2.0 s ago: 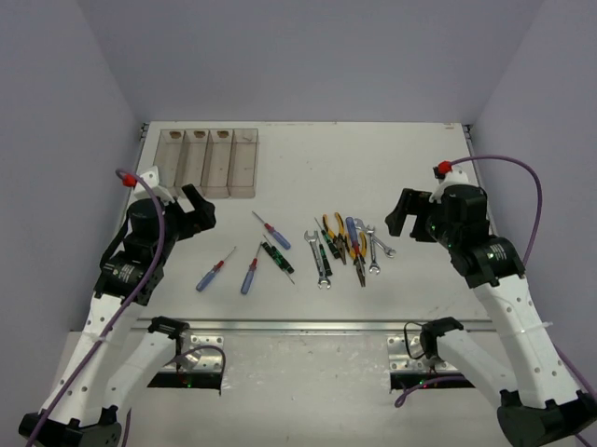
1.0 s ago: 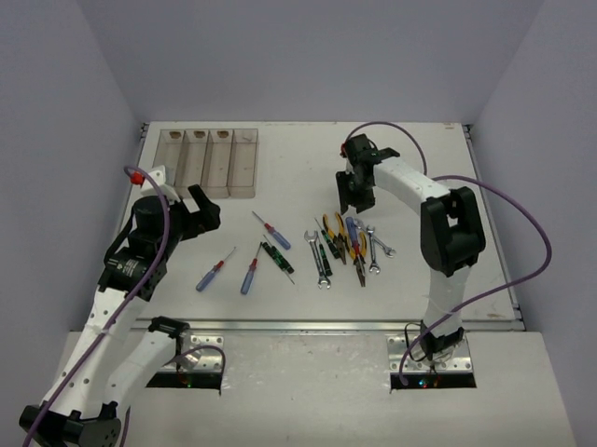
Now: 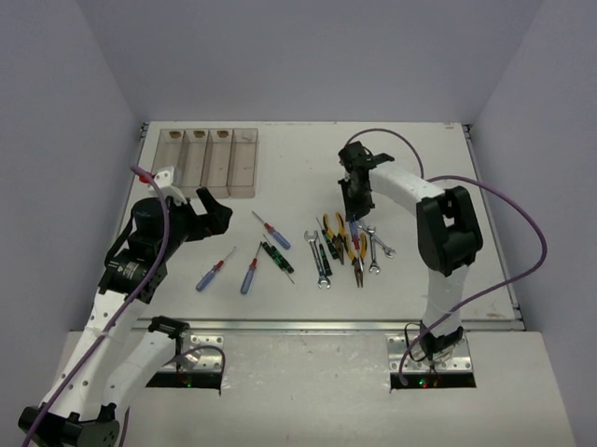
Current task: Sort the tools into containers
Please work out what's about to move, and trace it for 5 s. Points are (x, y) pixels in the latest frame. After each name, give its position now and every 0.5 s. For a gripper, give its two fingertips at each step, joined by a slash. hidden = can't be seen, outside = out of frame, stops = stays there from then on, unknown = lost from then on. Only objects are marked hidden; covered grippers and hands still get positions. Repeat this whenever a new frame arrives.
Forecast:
blue screwdriver with red collar: (355, 238) (333, 224) (322, 210) (255, 135) hidden hidden hidden (170, 160) stops
blue screwdriver with red collar: (274, 233) hidden (274, 233) (274, 233) (274, 233) (274, 233) (274, 233) (275, 233) (283, 231) (285, 229) (276, 216)
robot's left gripper: (199, 215)/(231, 212) (292, 227)/(306, 236) (331, 218)/(333, 220) (260, 135)/(265, 134) (166, 118)/(171, 118) (159, 123)/(164, 124) (151, 127)/(181, 122) (177, 171)/(202, 154) (186, 215)/(216, 206) (254, 231)/(269, 229) (284, 213)/(285, 213)
robot's right gripper: (350, 218)/(353, 218) (323, 195)/(325, 195) (321, 199)/(321, 198) (383, 185)/(411, 193) (383, 237)/(414, 242) (374, 238)/(402, 239) (352, 240)/(375, 238) (282, 237)/(305, 227) (286, 235)/(288, 234) (296, 243)/(298, 242) (280, 237)/(281, 235)

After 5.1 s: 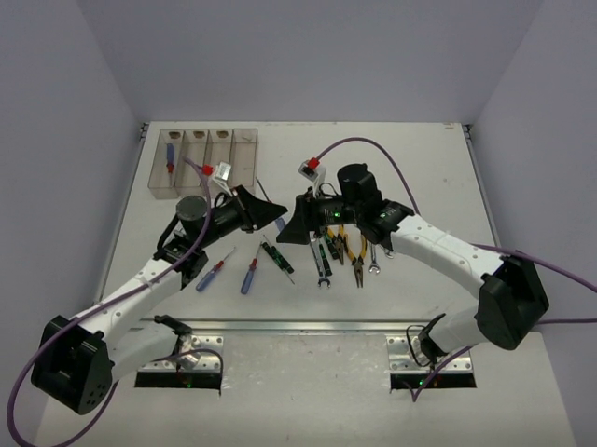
blue screwdriver with red collar: (273, 211) hidden hidden (167, 182) (167, 182) (167, 182) (167, 182) (167, 182) hidden (167, 182) (167, 182)
blue screwdriver with red collar: (212, 273) (212, 273) (212, 273) (212, 273) (212, 273) (215, 274) (222, 277) (223, 253) (180, 163) hidden hidden
robot's left gripper: (281, 206)/(283, 206) (185, 134)/(189, 133) (152, 146)/(156, 145) (143, 145)/(173, 139) (221, 190)/(254, 190) (214, 249)/(240, 254) (227, 260)/(227, 260) (224, 236)/(224, 236) (157, 136)/(157, 136) (151, 121)/(151, 121) (150, 135)/(169, 135)
robot's right gripper: (278, 238)/(286, 230) (333, 233)/(363, 225) (337, 248)/(365, 238) (335, 250)/(364, 240) (334, 253)/(362, 242) (333, 256)/(361, 245) stops

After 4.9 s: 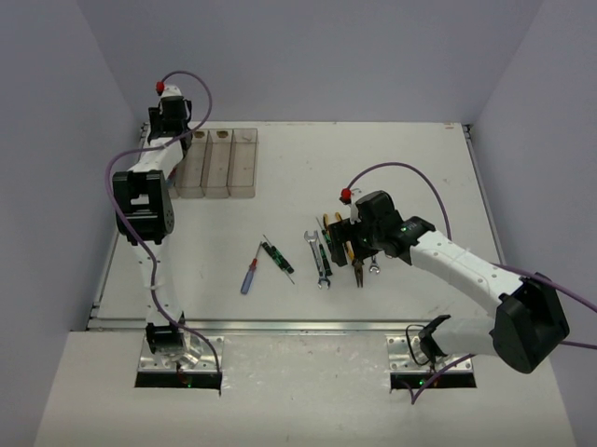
blue screwdriver with red collar: (250, 274) (250, 274) (250, 274) (244, 260) (216, 193) (172, 158) (164, 165) (164, 175) stops
robot's left gripper: (152, 134)/(164, 134) (174, 107)/(208, 102) (236, 239)/(266, 242) (247, 273)/(258, 274) (225, 230)/(227, 229) (152, 145)/(154, 144) (151, 147)/(153, 147) (144, 157)/(170, 156) (141, 133)/(172, 115) (173, 215)/(206, 205) (185, 219)/(217, 214)
robot's right gripper: (333, 258)/(361, 247) (334, 257)/(361, 247) (342, 245)/(372, 236) (342, 246)/(372, 237) (341, 247)/(371, 238) (340, 248)/(370, 239) (338, 252)/(367, 242) (338, 253)/(366, 243) (336, 254)/(365, 244) (311, 269)/(335, 256) (284, 260)/(298, 253)

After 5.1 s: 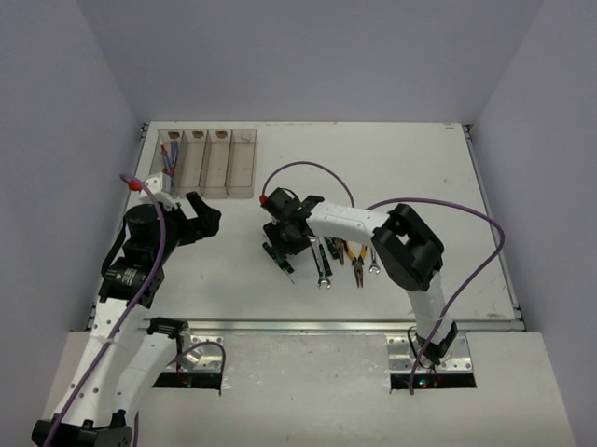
black and green precision screwdriver: (282, 257) (289, 256) (298, 254) (285, 253) (278, 260) (274, 243) (267, 197) (206, 129) hidden (190, 169) (188, 170)
robot's left gripper: (186, 219)/(218, 214) (189, 219)/(221, 215) (190, 219)/(222, 215) (237, 227)/(255, 234) (262, 231)/(265, 239) (284, 238)/(284, 238) (260, 178)/(260, 178) (200, 112)/(200, 112) (188, 129)/(189, 129) (173, 135)/(202, 135) (168, 164)/(204, 156)
robot's right gripper: (281, 259)/(293, 253) (287, 259)/(294, 256) (301, 259)/(301, 259) (288, 260)/(288, 260) (280, 267)/(280, 267) (280, 271)/(283, 264) (329, 253)/(356, 237) (346, 267)/(374, 251) (344, 273)/(370, 255) (342, 274)/(368, 257) (307, 271)/(334, 257)

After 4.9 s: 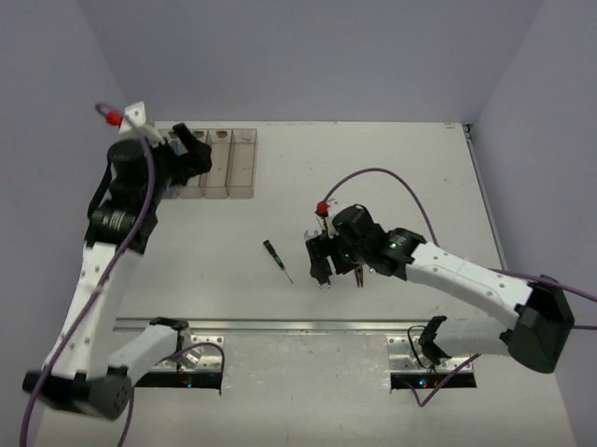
black and green precision screwdriver: (275, 258) (275, 258) (280, 260) (289, 255) (292, 261) (288, 245) (253, 172) (192, 141) (184, 155) (181, 162) (181, 162)
robot's left gripper: (171, 157)/(206, 148) (176, 220)/(210, 214) (182, 215)/(215, 211) (266, 232)/(274, 242) (286, 230)/(288, 235) (293, 231)/(294, 233) (241, 151)/(244, 150) (166, 131)/(169, 131) (173, 141)/(195, 140) (190, 142)/(226, 136) (190, 221)/(224, 220)
robot's right gripper: (313, 272)/(340, 257) (273, 261)/(288, 253) (281, 259)/(281, 259) (285, 252)/(285, 252) (289, 256)/(289, 256) (290, 254)/(290, 252) (332, 231)/(361, 221) (351, 236)/(383, 230) (347, 240)/(379, 233) (344, 249)/(374, 242) (334, 249)/(342, 247)

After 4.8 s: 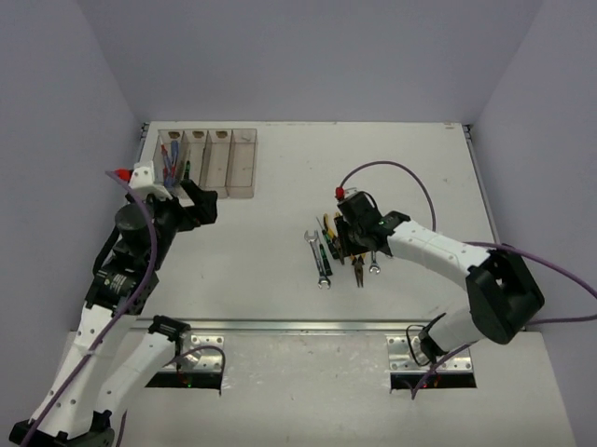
black and green precision screwdriver: (329, 242) (329, 242) (329, 242) (329, 242) (327, 234) (322, 225) (302, 243) (268, 186) (227, 143) (188, 145) (191, 165)
robot's left gripper: (181, 197)/(216, 194) (189, 217)/(223, 217) (194, 217)/(227, 218) (194, 217)/(227, 218) (196, 217)/(229, 219) (263, 222)/(274, 227) (293, 223)/(296, 231) (302, 208)/(302, 209) (191, 121)/(192, 121) (183, 133)/(184, 132) (175, 147)/(202, 144)
robot's right gripper: (344, 250)/(354, 247) (326, 248)/(333, 246) (329, 247)/(333, 246) (329, 247)/(332, 246) (332, 249)/(332, 249) (319, 239)/(320, 239) (303, 256)/(303, 256) (302, 245)/(319, 230) (350, 235)/(382, 229) (349, 244)/(380, 236) (344, 247)/(374, 238)

